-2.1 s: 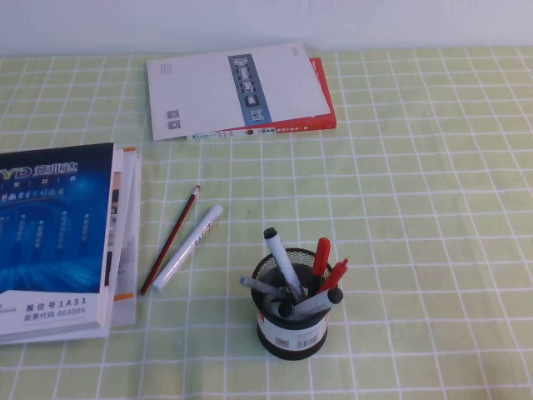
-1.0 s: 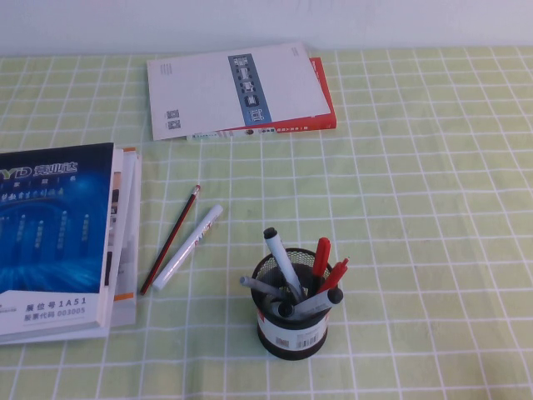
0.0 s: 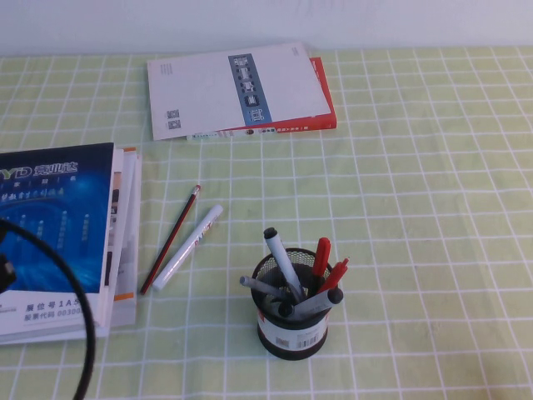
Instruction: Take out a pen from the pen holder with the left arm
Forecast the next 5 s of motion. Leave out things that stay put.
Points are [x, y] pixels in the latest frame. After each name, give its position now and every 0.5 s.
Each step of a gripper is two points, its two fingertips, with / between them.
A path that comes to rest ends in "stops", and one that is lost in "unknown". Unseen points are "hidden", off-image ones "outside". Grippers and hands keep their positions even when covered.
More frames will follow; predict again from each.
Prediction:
robot's left gripper: outside [149, 224]/[149, 224] [243, 261]/[243, 261] [247, 284]/[247, 284] [291, 293]/[291, 293] [256, 323]/[265, 332] [247, 313]/[282, 349] [260, 284]/[295, 316] [264, 282]/[299, 312] [272, 275]/[301, 297] [282, 284]/[292, 291]

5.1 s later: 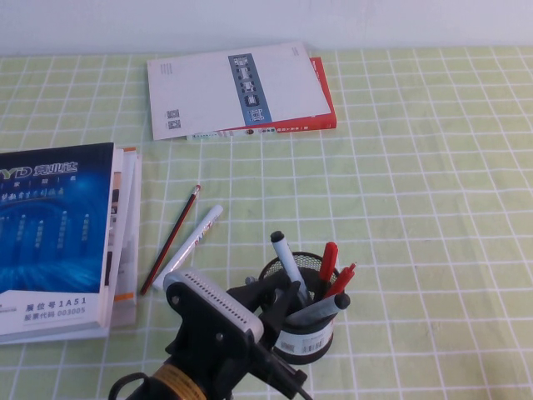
white marker with black cap: [287, 305] [272, 277] [250, 241] [231, 211] [215, 205] [210, 216] [186, 244] [156, 277] [180, 243] [210, 228] [213, 246]
robot's left gripper: [282, 283]/[289, 288] [275, 246]/[283, 251] [245, 216]/[254, 222] [249, 175]/[258, 181] [226, 170]/[234, 173] [216, 178]/[223, 181] [157, 197]/[165, 200] [167, 224]/[174, 227] [200, 195]/[207, 198] [230, 203]/[235, 205] [231, 221]/[236, 224]

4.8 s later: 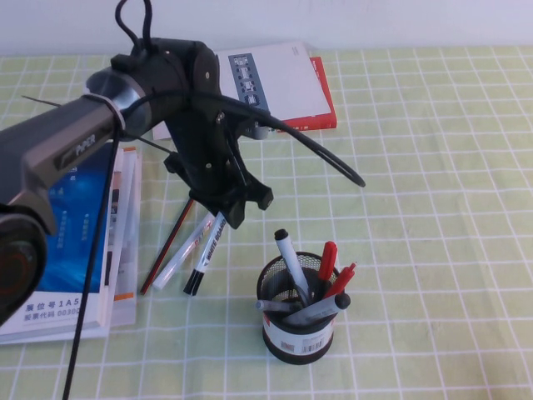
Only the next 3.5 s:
robot's left gripper: [230, 219]/[235, 222] [229, 213]/[241, 219] [228, 175]/[240, 181] [170, 174]/[170, 174] [74, 253]/[74, 253] [61, 259]/[62, 259] outside outside

